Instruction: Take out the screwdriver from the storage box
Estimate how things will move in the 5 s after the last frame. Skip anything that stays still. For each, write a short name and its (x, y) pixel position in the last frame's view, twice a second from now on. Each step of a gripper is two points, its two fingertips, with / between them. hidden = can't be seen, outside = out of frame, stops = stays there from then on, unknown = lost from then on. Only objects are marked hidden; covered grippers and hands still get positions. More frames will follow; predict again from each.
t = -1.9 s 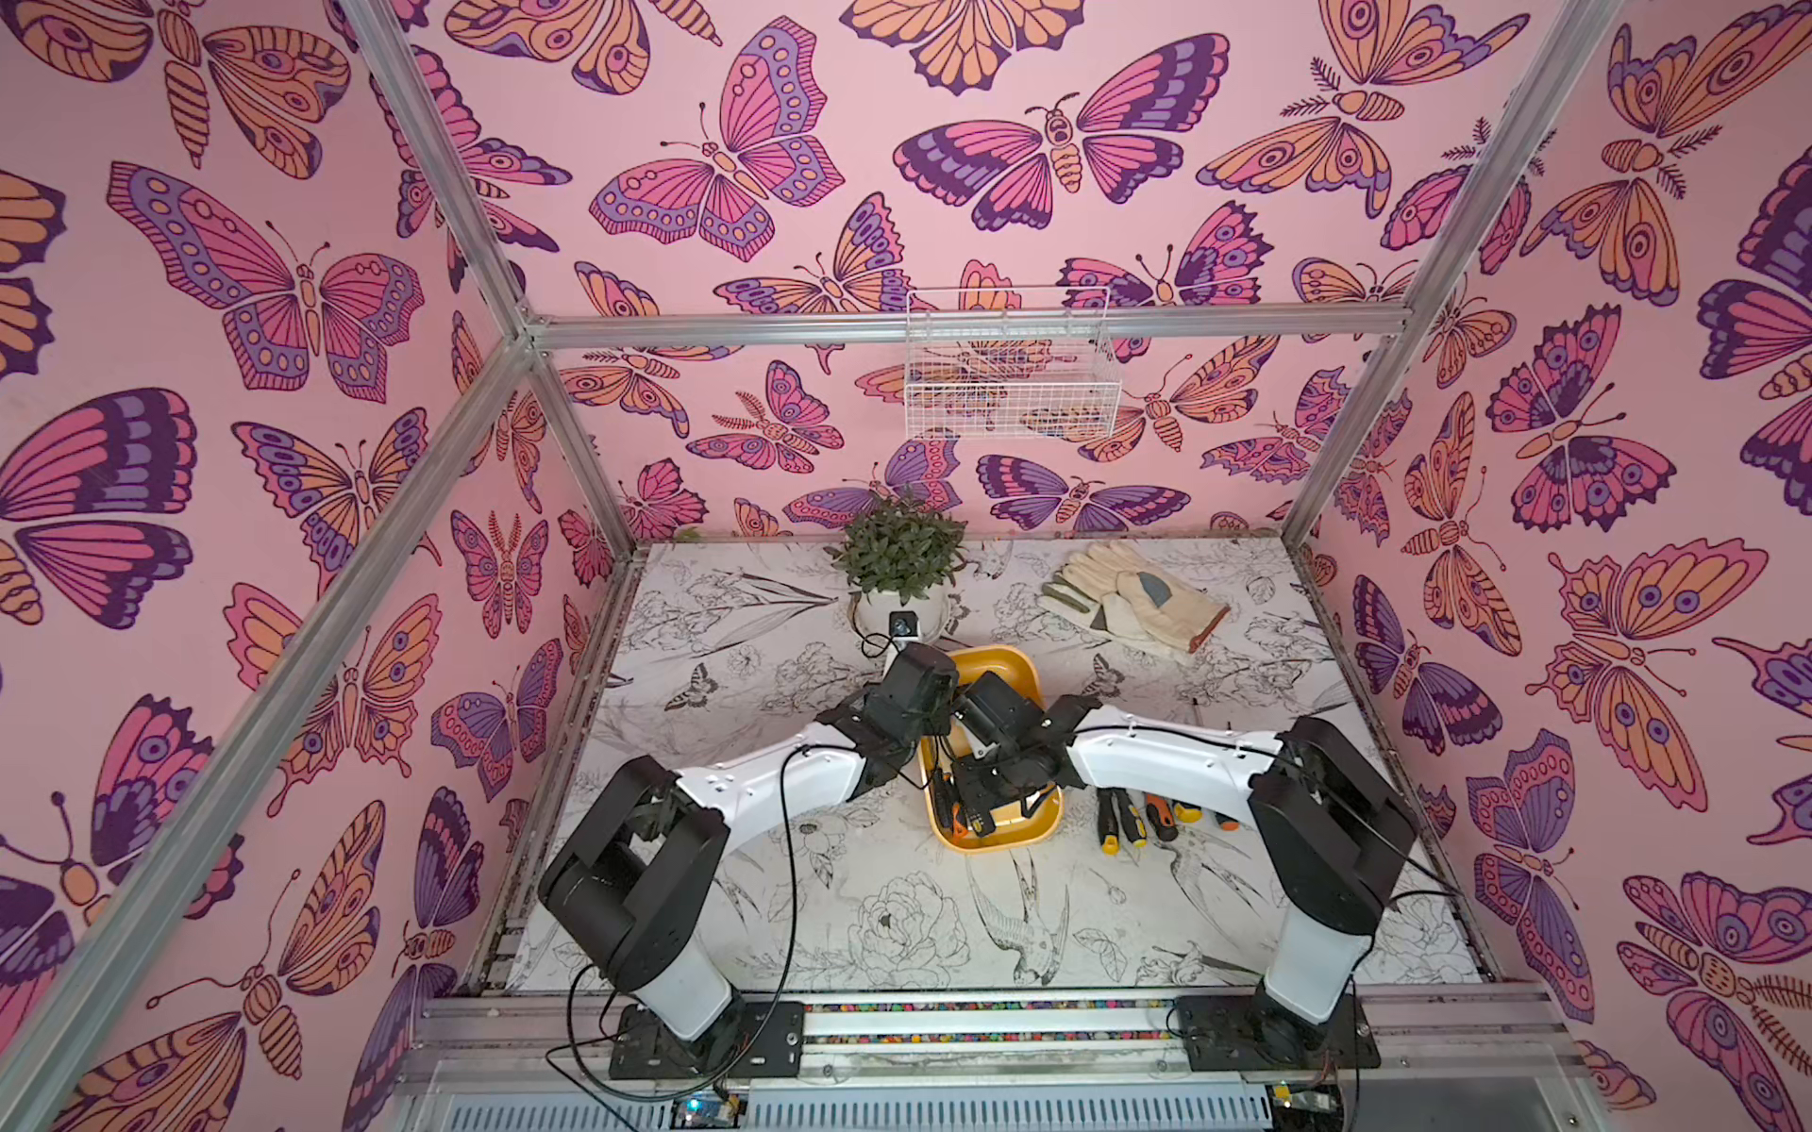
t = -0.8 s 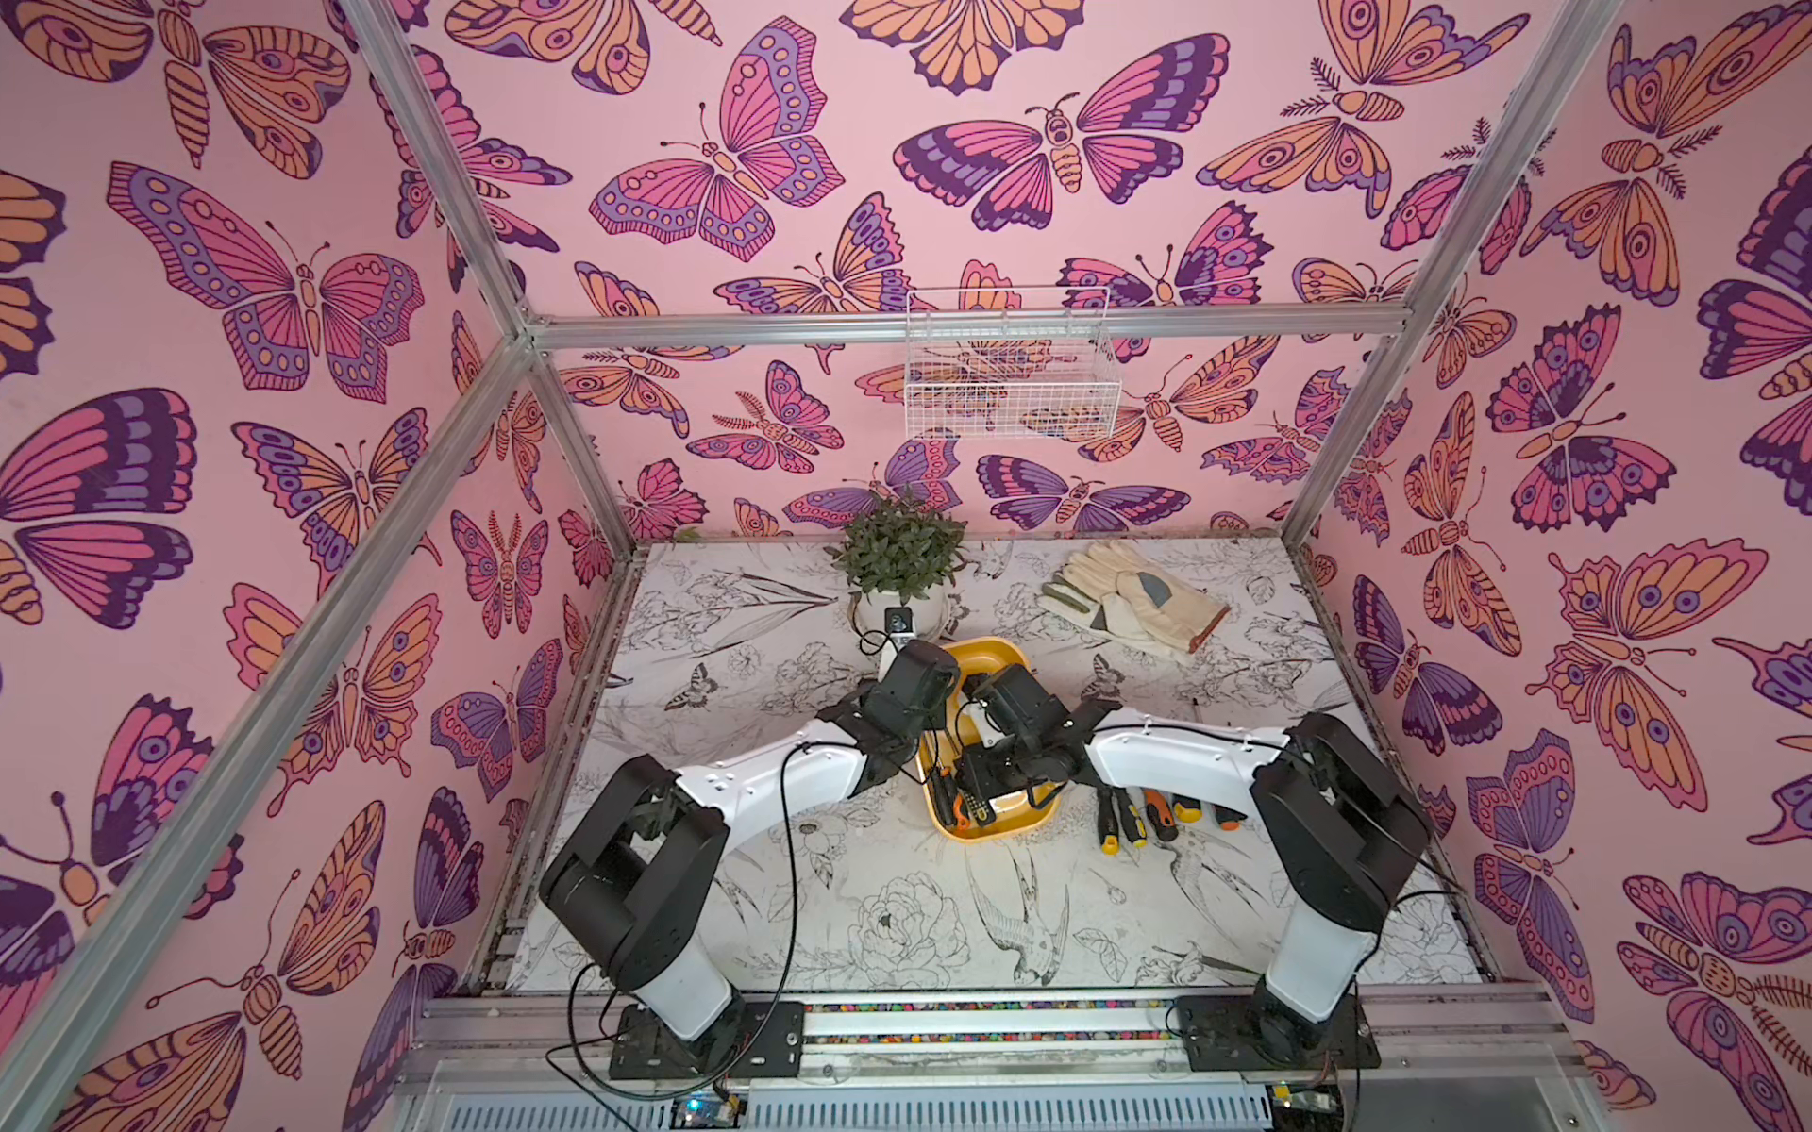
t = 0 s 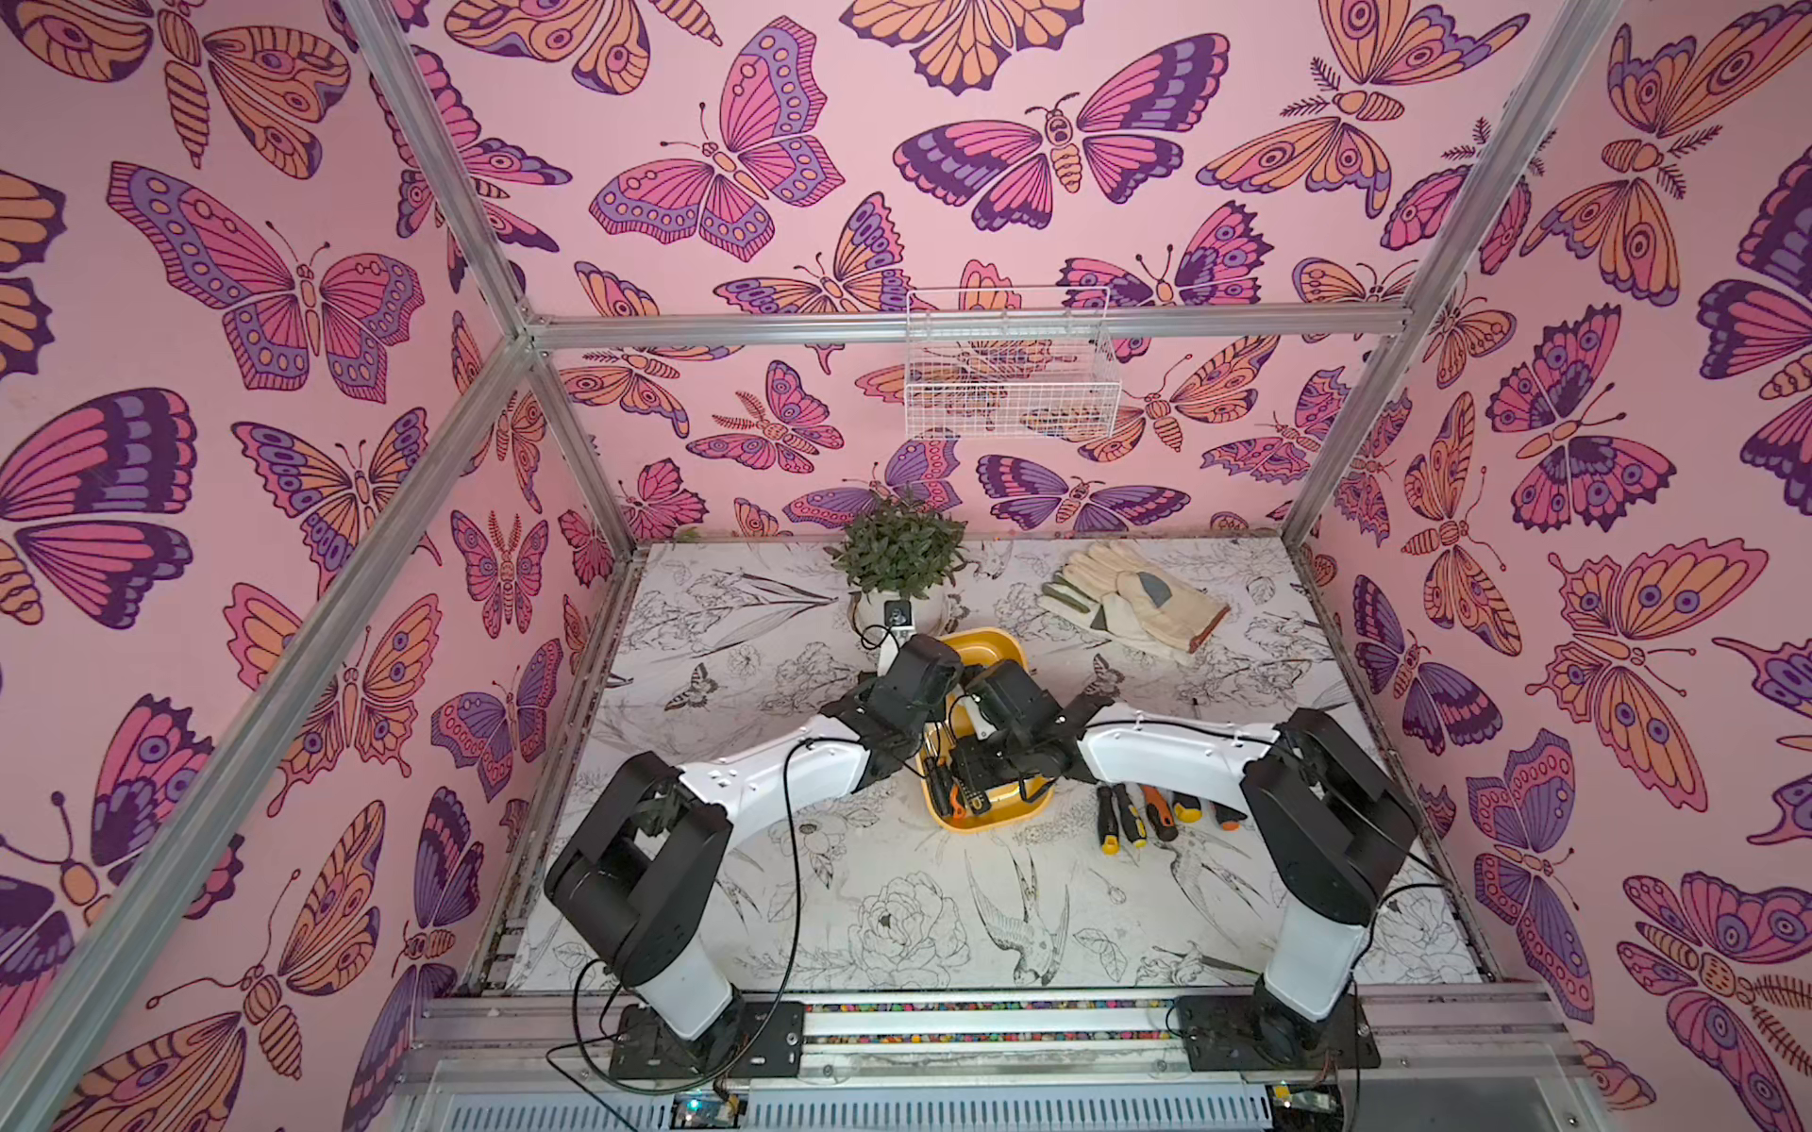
black and yellow screwdriver: (960, 758) (977, 756) (997, 736) (1041, 720) (1135, 705) (1212, 699) (1257, 707) (1269, 729) (1261, 748) stops
robot's right gripper: (956, 770)/(972, 766) (972, 770)/(989, 766) (989, 752)/(1006, 747) (1031, 749)/(1049, 744) (1122, 719)/(1142, 718) (1196, 715)/(1216, 717) (1245, 726)/(1266, 731) (1260, 748)/(1280, 753) (1252, 761)/(1272, 767) stops

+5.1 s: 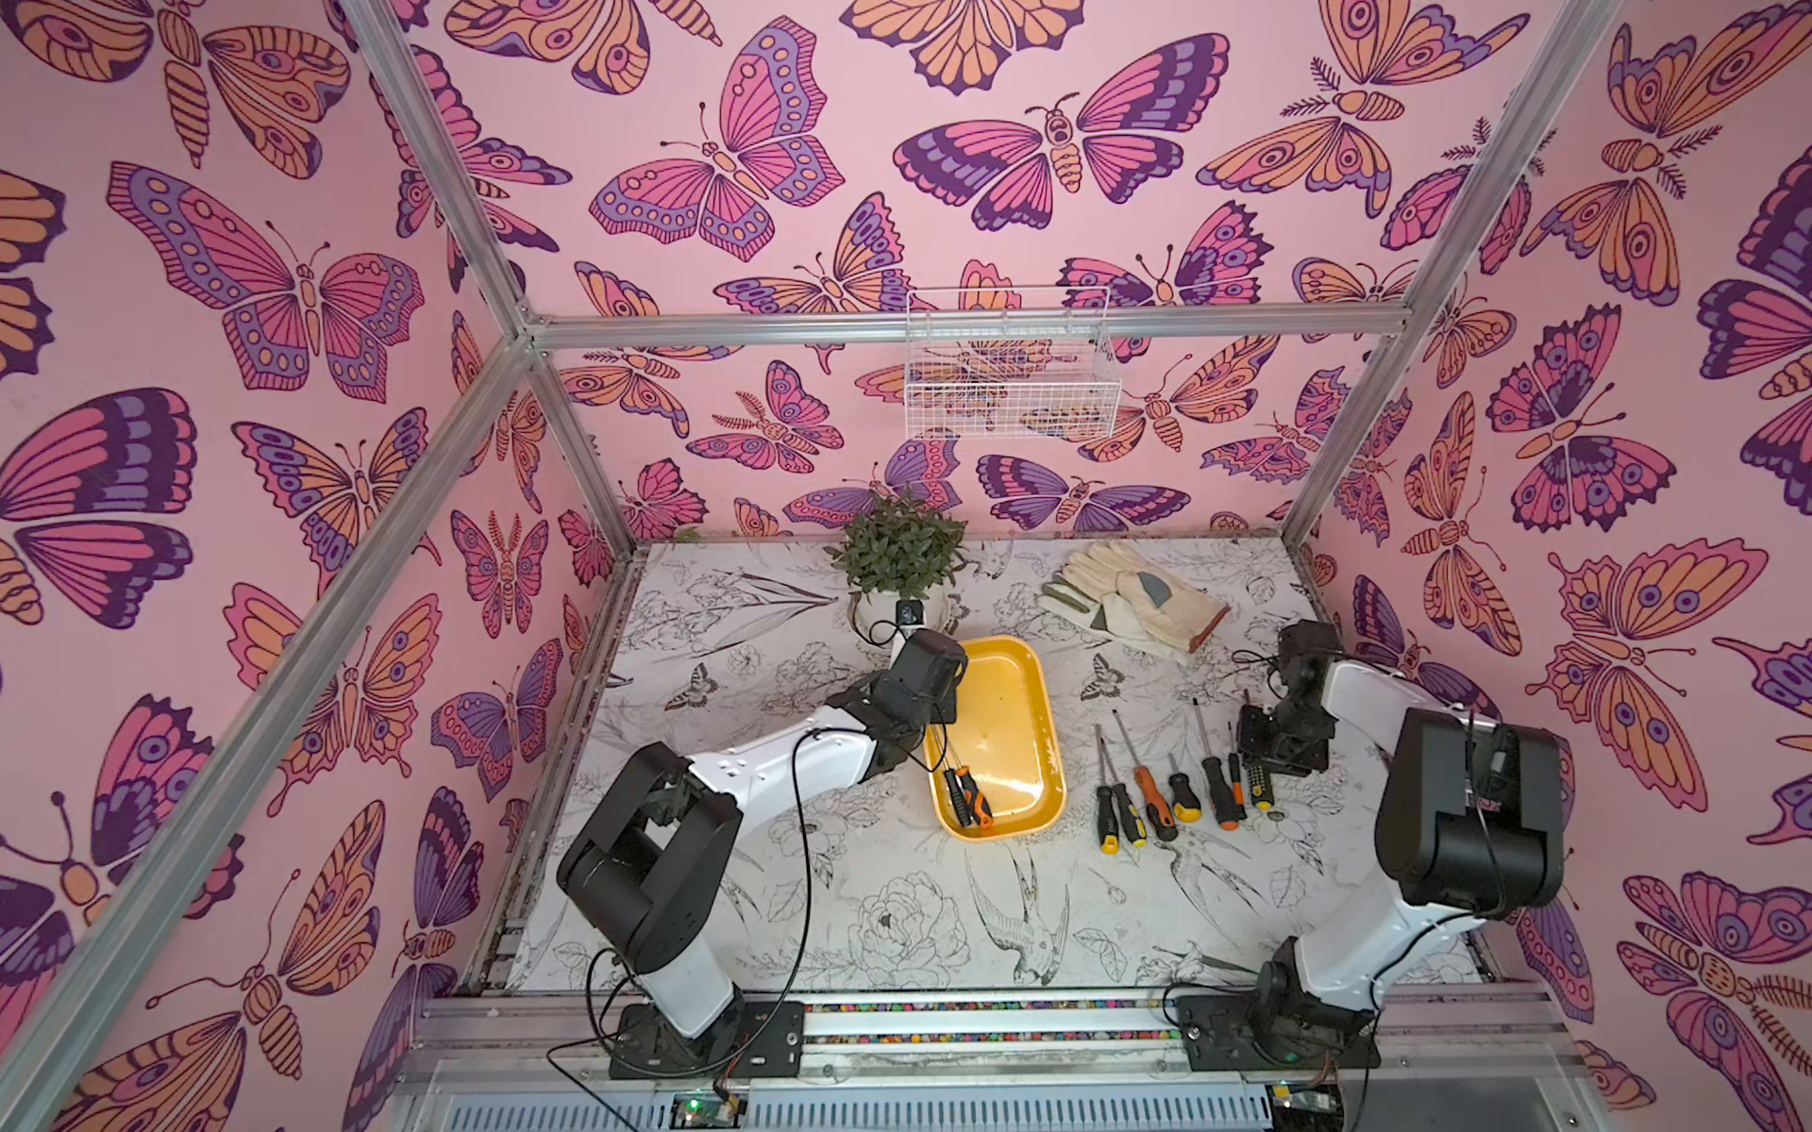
robot's right gripper: (1243, 763)/(1267, 769) (1238, 751)/(1274, 761) (1219, 718)/(1256, 726) (1152, 695)/(1195, 697) (1066, 733)/(1110, 727) (998, 750)/(1042, 741) (964, 775)/(1006, 766) (959, 788)/(998, 780) (955, 781)/(987, 773) (955, 774)/(980, 768) (959, 771)/(973, 767)

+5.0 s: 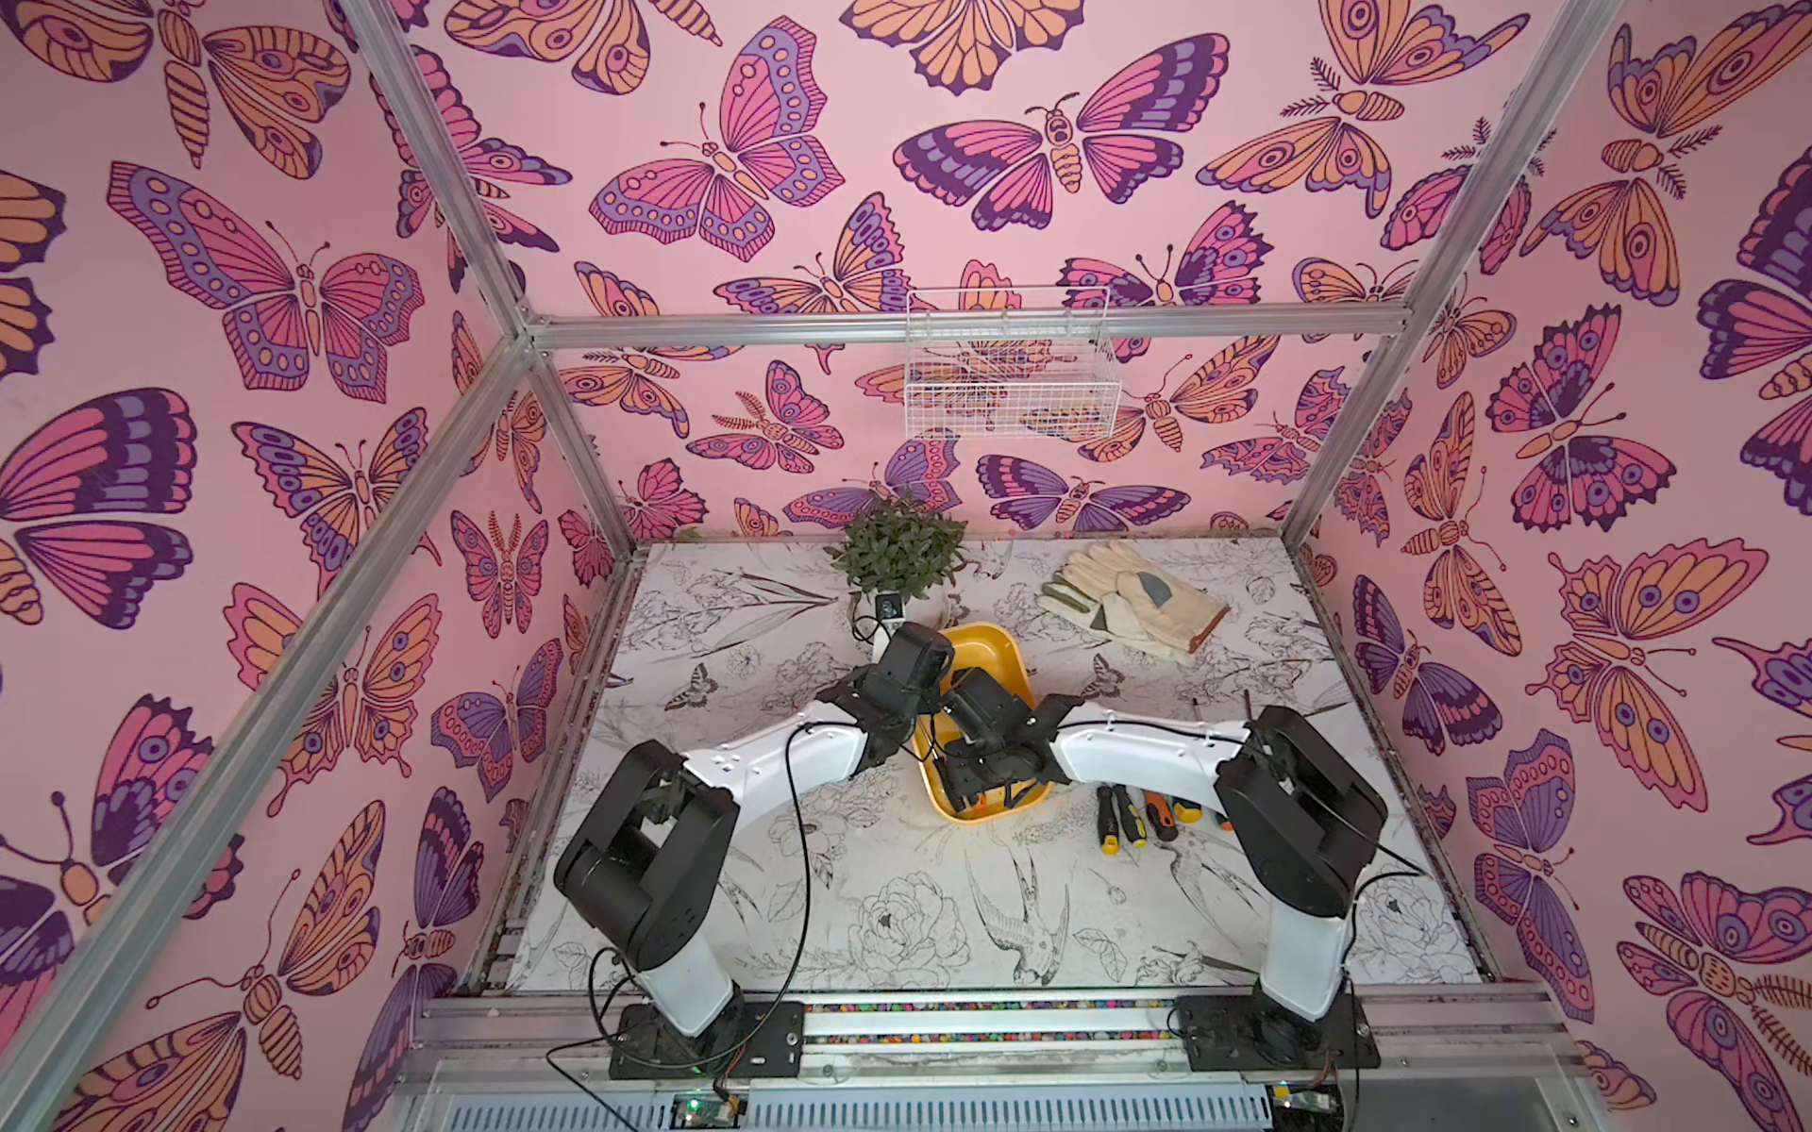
orange and black screwdriver: (957, 770) (1004, 758) (1051, 747) (1098, 736) (1200, 716) (1251, 722) (1282, 732) (1291, 739) (1286, 745) stops
robot's right gripper: (959, 771)/(973, 767) (971, 767)/(985, 762) (986, 751)/(1000, 747) (1084, 721)/(1099, 718) (1186, 713)/(1201, 713) (1235, 718)/(1251, 720) (1272, 735)/(1288, 739) (1283, 746)/(1299, 750) (1277, 751)/(1293, 755) (1270, 763)/(1286, 767) (1270, 764)/(1286, 768)

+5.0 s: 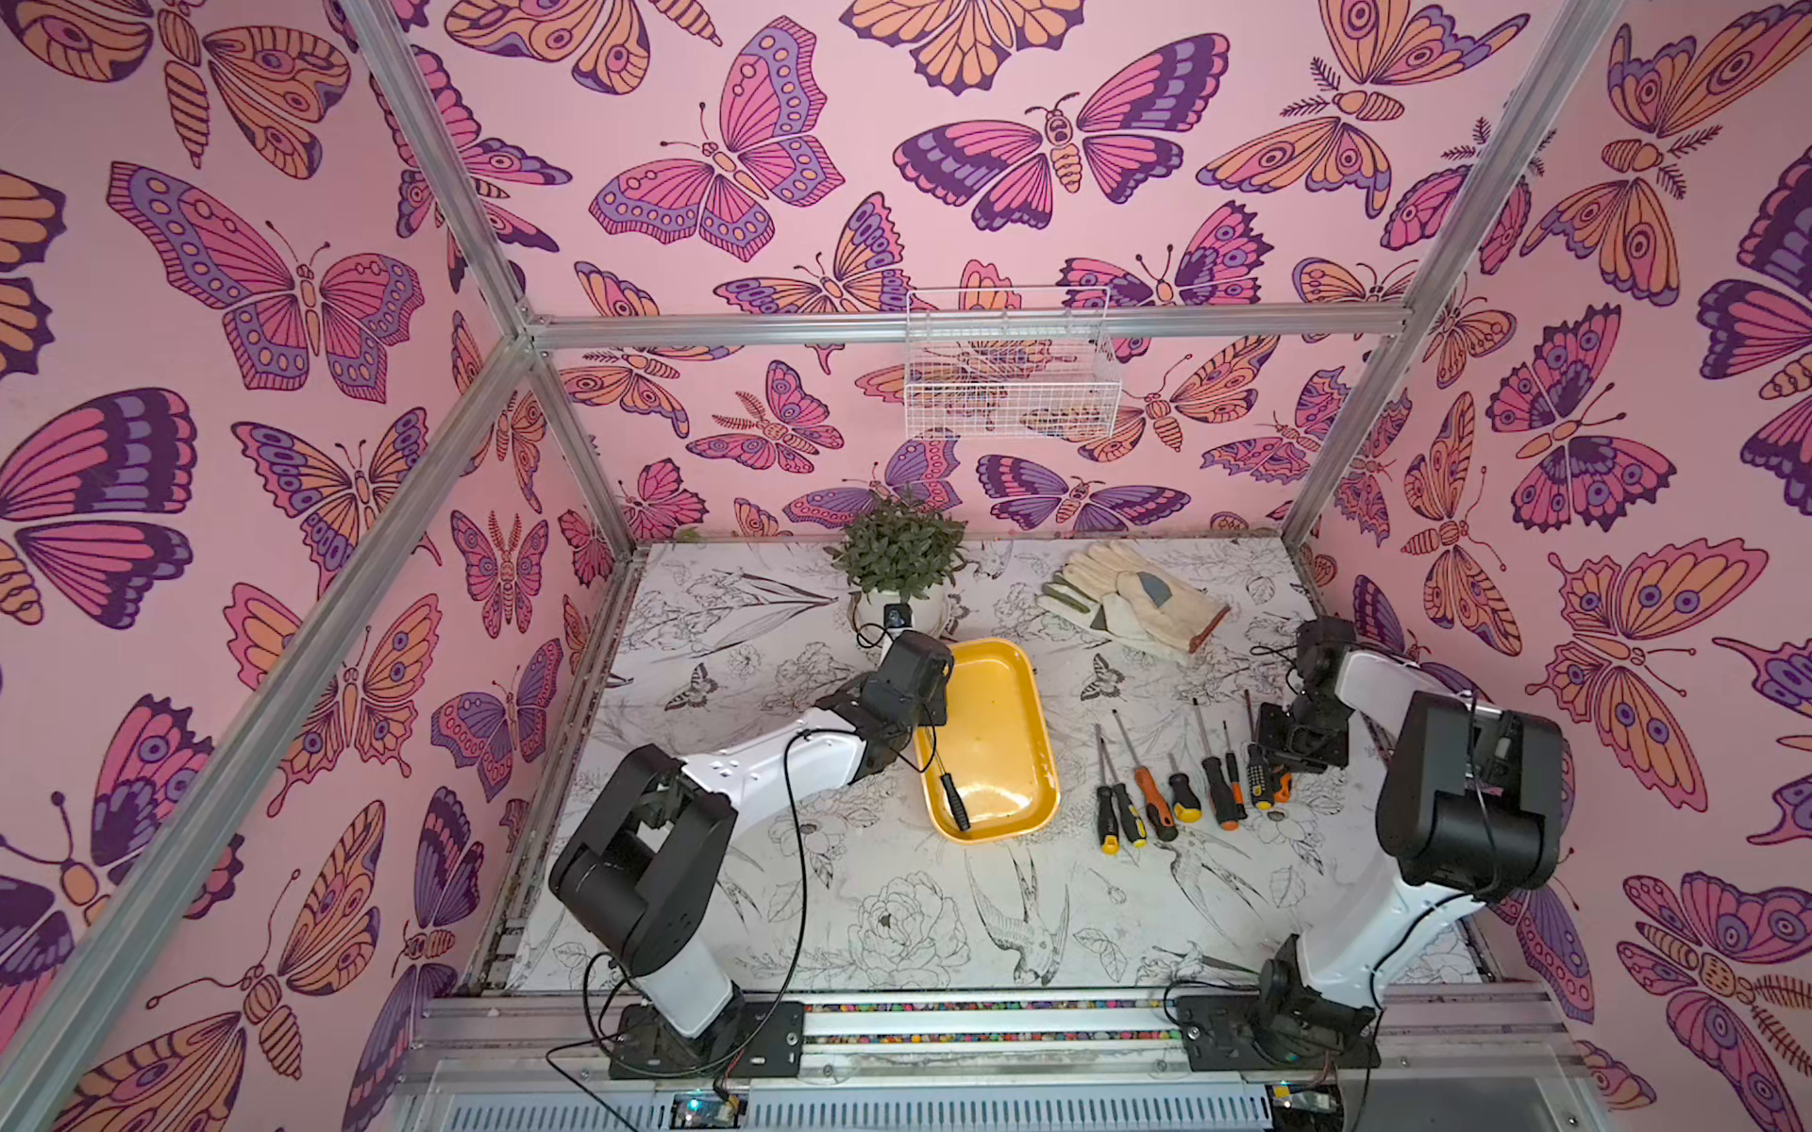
robot's right gripper: (1270, 764)/(1286, 768) (1267, 762)/(1294, 769) (1276, 736)/(1304, 744) (1151, 708)/(1182, 711) (1036, 740)/(1067, 737) (985, 768)/(1020, 762) (953, 781)/(993, 773) (937, 794)/(975, 784) (934, 796)/(965, 788) (947, 793)/(962, 788) (955, 793)/(966, 789)

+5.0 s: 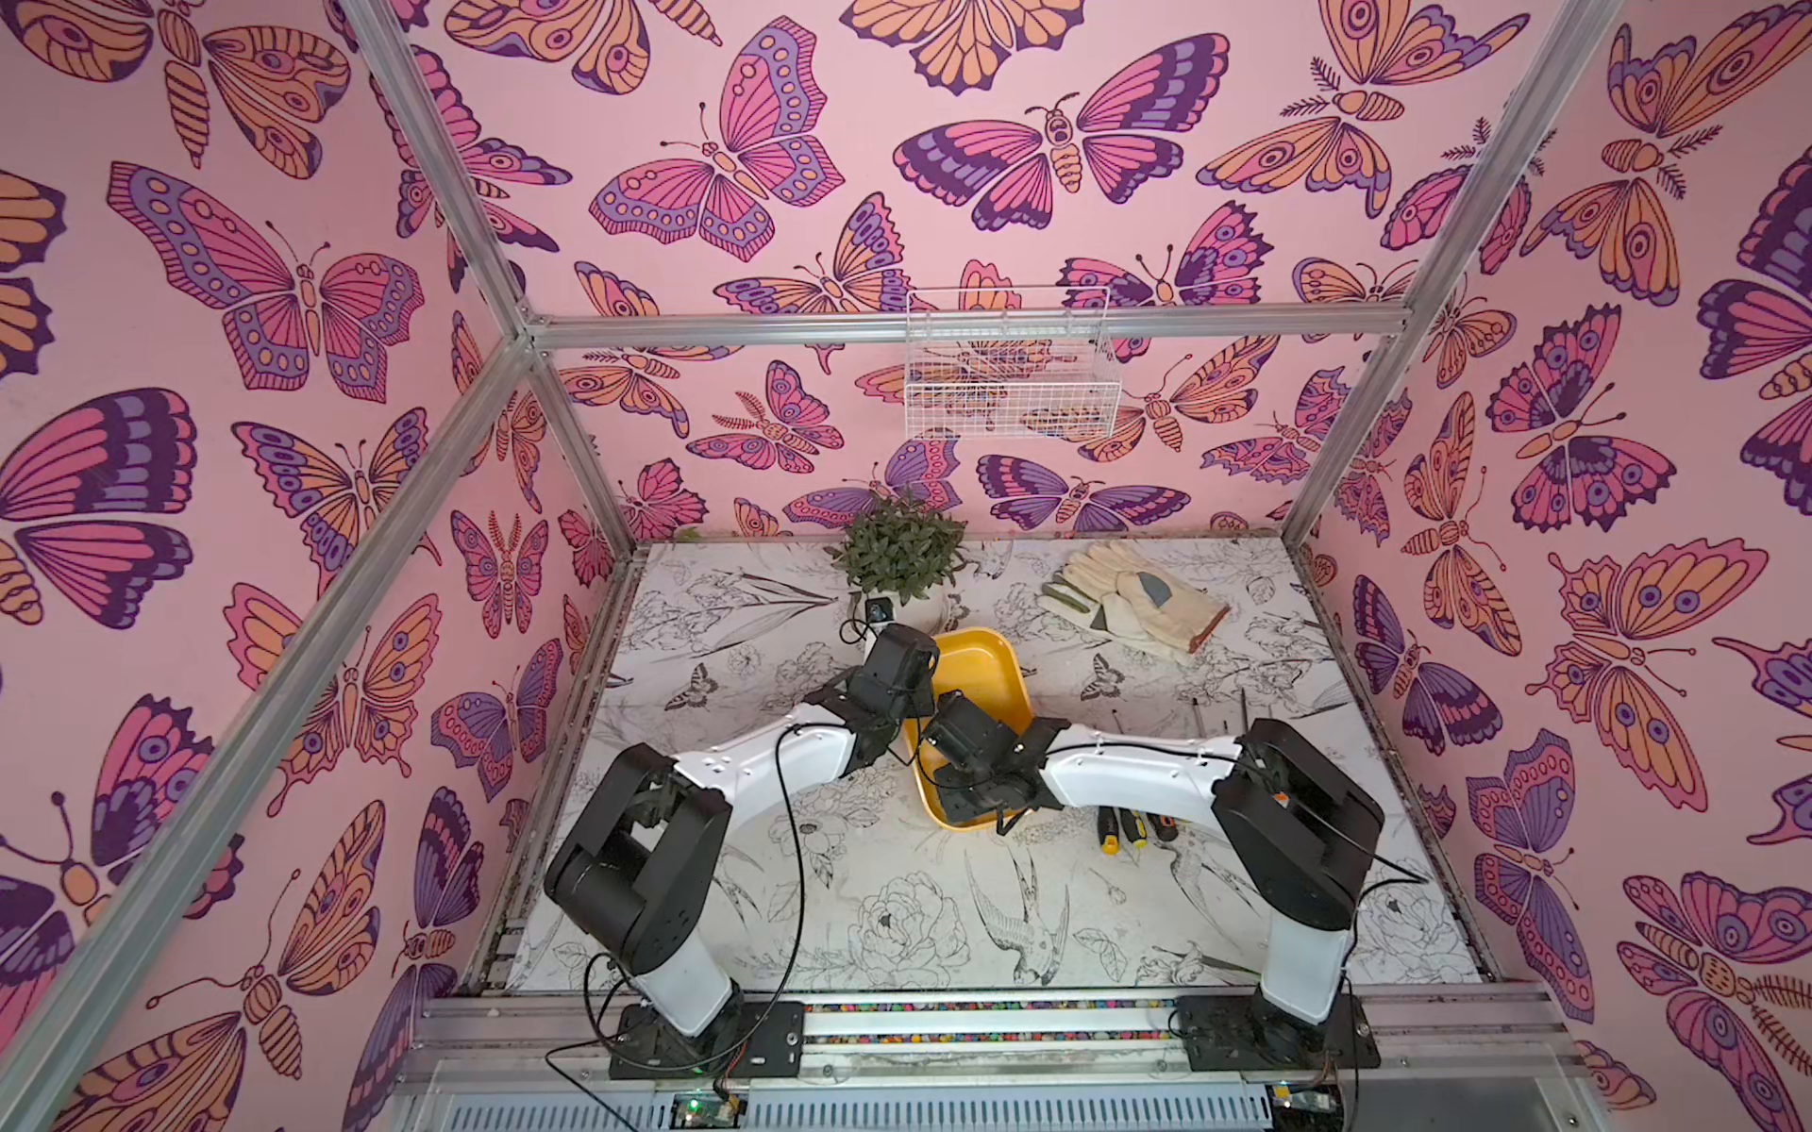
black screwdriver: (948, 775) (988, 762) (1059, 739) (1186, 709) (1255, 707) (1295, 719) (1310, 733) (1308, 745) (1303, 755) stops
robot's right gripper: (952, 793)/(964, 789) (972, 777)/(985, 772) (1050, 739)/(1063, 736) (1186, 707)/(1200, 707) (1244, 703)/(1258, 705) (1294, 725)/(1308, 728) (1304, 752)/(1318, 755) (1299, 766)/(1313, 768) (1296, 776)/(1310, 779) (1292, 775)/(1315, 780) (1298, 757)/(1325, 765)

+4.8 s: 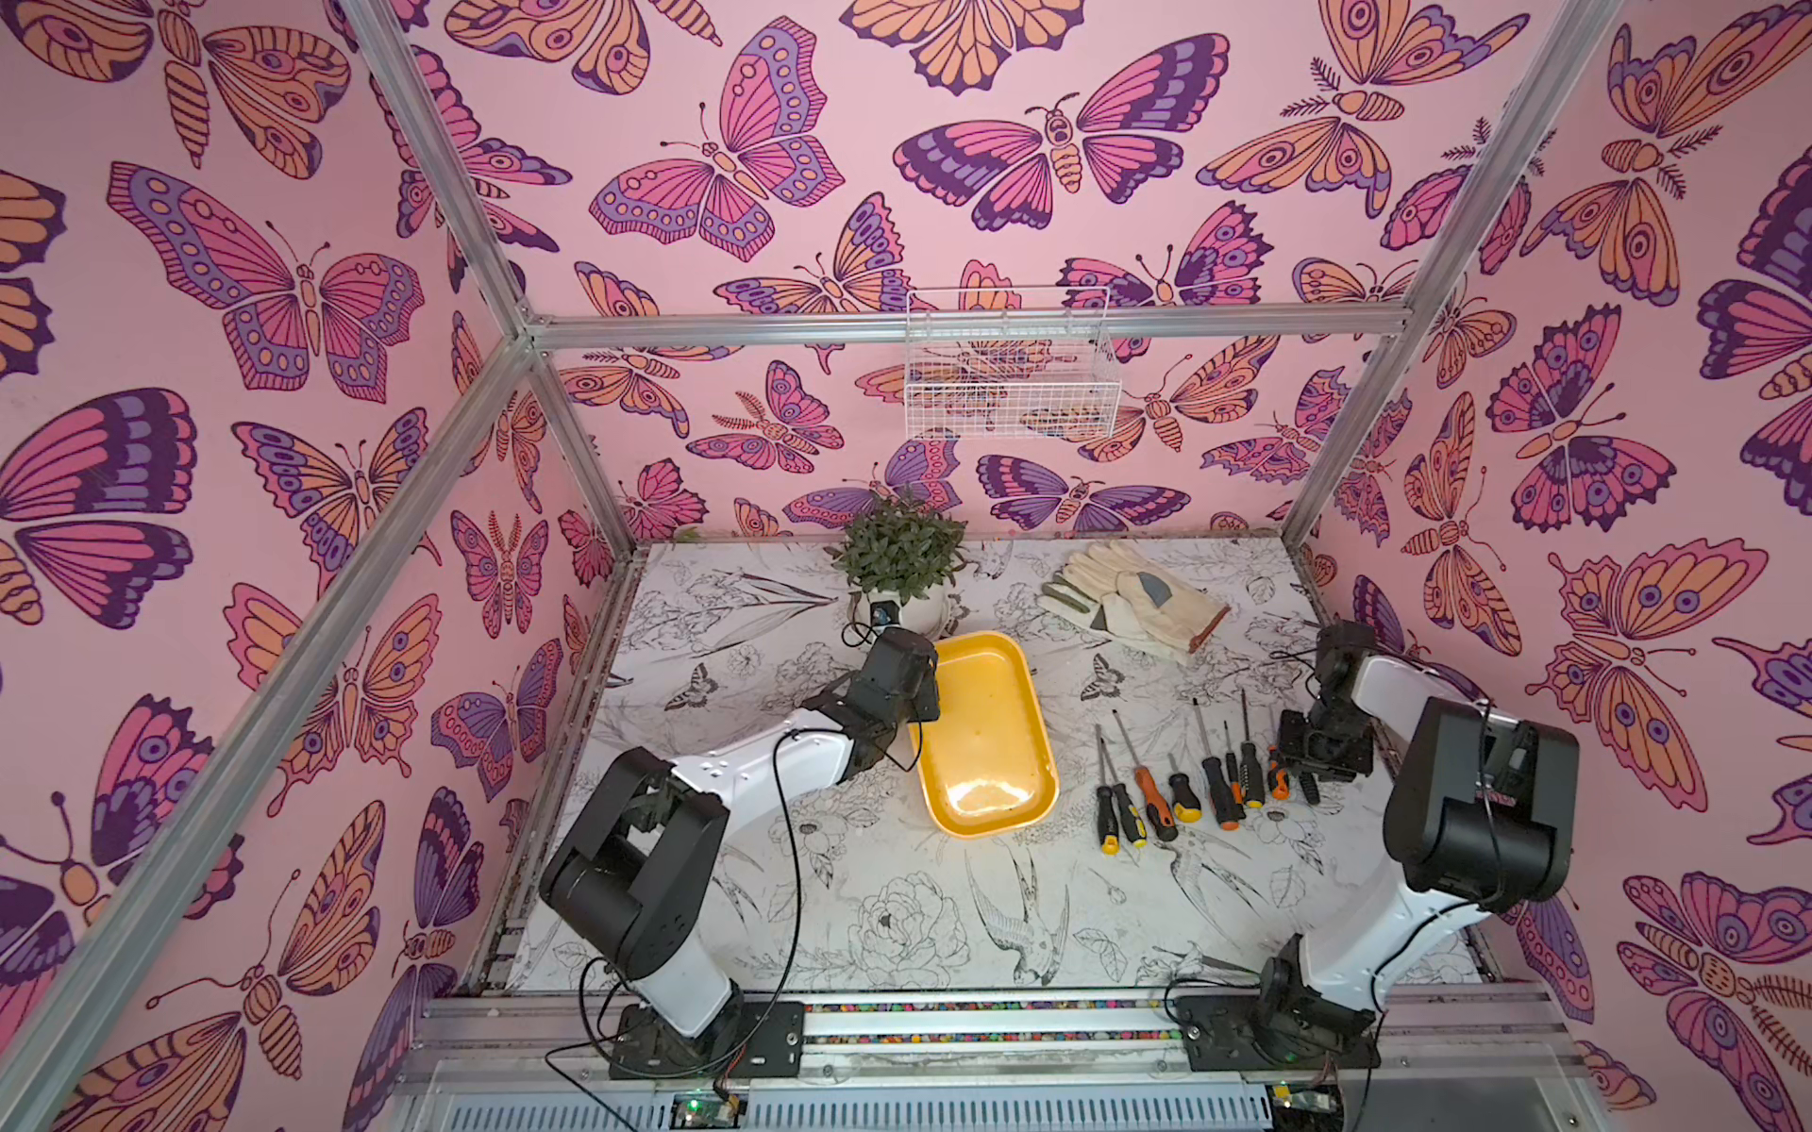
yellow storage box: (985, 733) (991, 730) (996, 742) (1003, 749) (1010, 759) stops
robot's left gripper: (910, 678)/(916, 677) (918, 672)/(924, 672) (932, 687)/(939, 687) (941, 697)/(947, 697) (947, 705)/(953, 705) (945, 720)/(951, 720) (939, 721)/(956, 721) (899, 708)/(954, 710) (764, 693)/(844, 685) (704, 692)/(780, 678) (699, 716)/(770, 709)
robot's right gripper: (1293, 772)/(1318, 778) (1290, 725)/(1320, 734) (1191, 685)/(1219, 689) (1151, 690)/(1177, 692) (1139, 687)/(1165, 689) (1139, 683)/(1165, 684) (1130, 689)/(1156, 689) (1119, 693)/(1182, 692) (1162, 705)/(1231, 709) (1166, 704)/(1232, 701) (1186, 686)/(1252, 691)

